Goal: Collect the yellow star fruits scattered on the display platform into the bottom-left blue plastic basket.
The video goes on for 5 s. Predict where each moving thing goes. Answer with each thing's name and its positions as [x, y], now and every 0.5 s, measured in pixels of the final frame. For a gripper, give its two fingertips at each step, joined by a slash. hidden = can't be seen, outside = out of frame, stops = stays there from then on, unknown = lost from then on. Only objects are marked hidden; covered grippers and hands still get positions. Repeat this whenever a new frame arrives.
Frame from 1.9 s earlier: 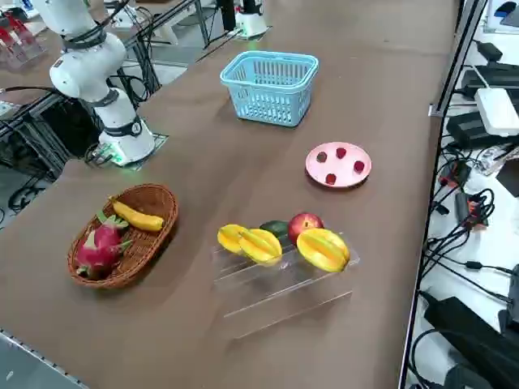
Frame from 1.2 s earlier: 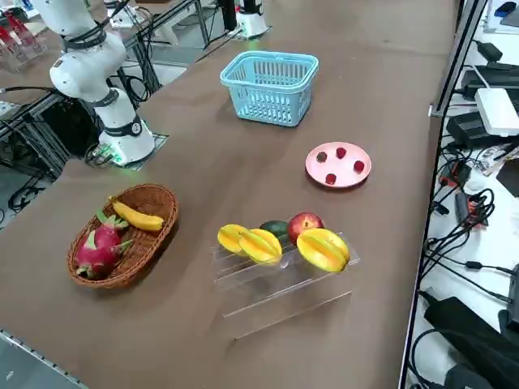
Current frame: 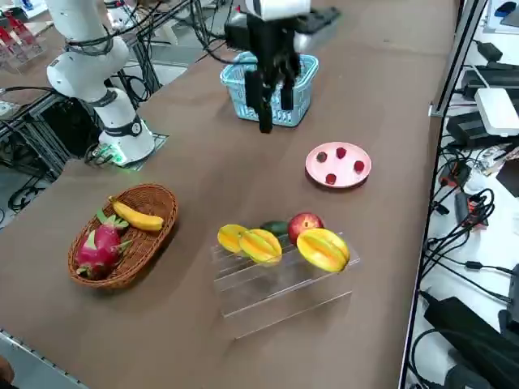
yellow star fruit: [323, 250] [323, 250] [323, 250] [323, 250] [323, 250] [323, 250] [323, 250] [324, 252] [325, 255] [317, 240] [301, 206]
gripper: [266, 133]/[288, 112] [274, 183]/[294, 159] [272, 222]/[294, 194] [277, 245]/[300, 215] [283, 257]/[307, 225] [289, 264]/[313, 231] [298, 267]/[321, 233] [305, 268]/[325, 239] [320, 256]/[326, 247] [320, 254]/[324, 248] [300, 232]/[304, 227]

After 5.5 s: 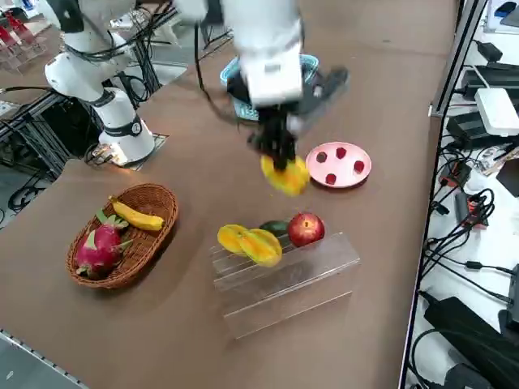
yellow star fruit: [285, 173] [274, 110] [263, 47] [259, 52] [257, 71] [256, 88] stops
gripper: [283, 161]/[288, 157] [289, 76]/[293, 73] [264, 40]/[268, 39] [259, 44]/[262, 43] [255, 52]/[268, 47] [258, 54]/[280, 44] [247, 90]/[273, 79] [239, 141]/[264, 124] [224, 212]/[247, 190] [226, 243]/[251, 217] [235, 251]/[261, 224]

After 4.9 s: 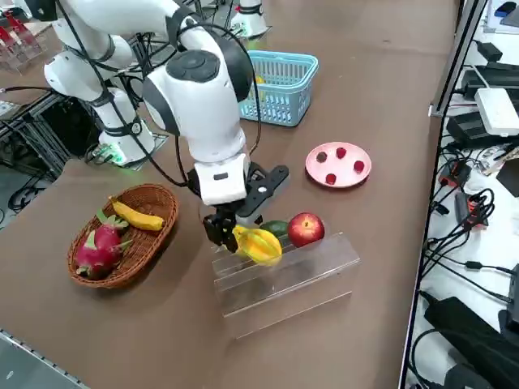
yellow star fruit: [260, 246] [261, 246] [262, 246] [262, 247] [263, 247] [265, 246] [266, 215] [266, 153] [265, 91] [261, 82] [256, 91]
gripper: [232, 250]/[258, 222] [243, 254]/[269, 227] [249, 251]/[275, 224] [250, 255]/[275, 228] [252, 255]/[274, 232] [263, 248]/[269, 242] [264, 234]/[270, 228] [248, 161]/[254, 155] [267, 84]/[273, 81] [268, 56]/[273, 55] [257, 63]/[266, 61]

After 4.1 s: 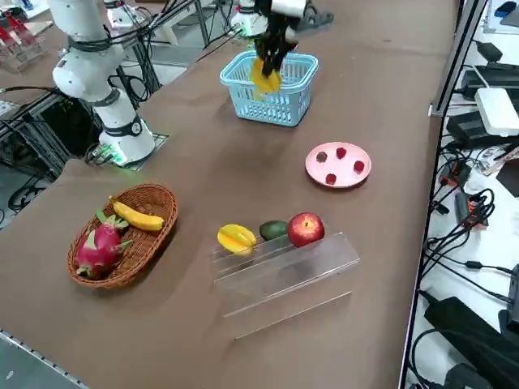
yellow star fruit: [265, 75] [260, 84] [255, 93] [250, 102] hidden hidden hidden hidden [250, 104] stops
gripper: [268, 71]/[274, 69] [268, 57]/[273, 55] [251, 64]/[265, 62] [253, 58]/[276, 53] [258, 58]/[286, 49] [240, 116]/[269, 105] [248, 175]/[274, 160] [238, 207]/[262, 188] [230, 239]/[253, 217] [221, 239]/[245, 218] [216, 243]/[241, 222]

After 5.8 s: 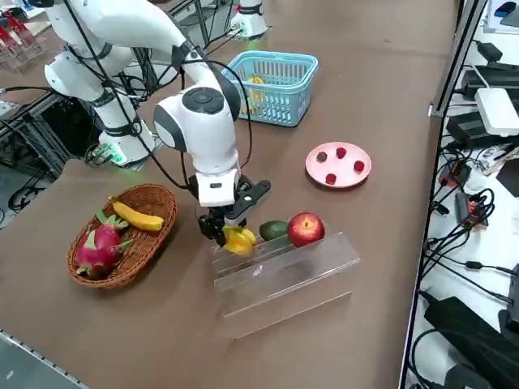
yellow star fruit: [237, 240] [236, 240] [237, 219] [244, 186] [265, 114] [280, 65] [279, 80] [277, 95] stops
gripper: [222, 244]/[241, 227] [229, 240]/[237, 233] [230, 236]/[236, 231] [241, 170]/[247, 165] [269, 80]/[275, 78] [281, 51]/[286, 50] [270, 60]/[284, 56] [263, 53]/[287, 48] [246, 51]/[274, 45] [208, 65]/[240, 53] [214, 35]/[247, 22]

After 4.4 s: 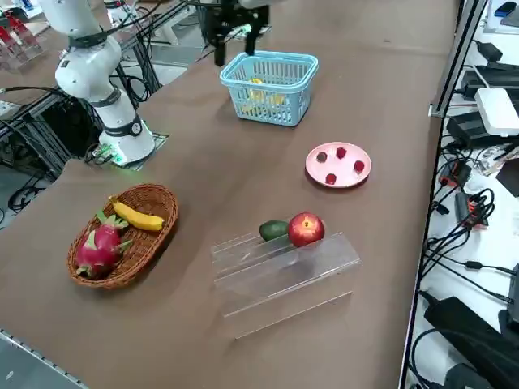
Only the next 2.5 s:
gripper: [217, 65]/[248, 54] [210, 42]/[244, 28] [214, 34]/[244, 20] [223, 33]/[249, 18] [231, 27]/[254, 12] [234, 23]/[256, 9]

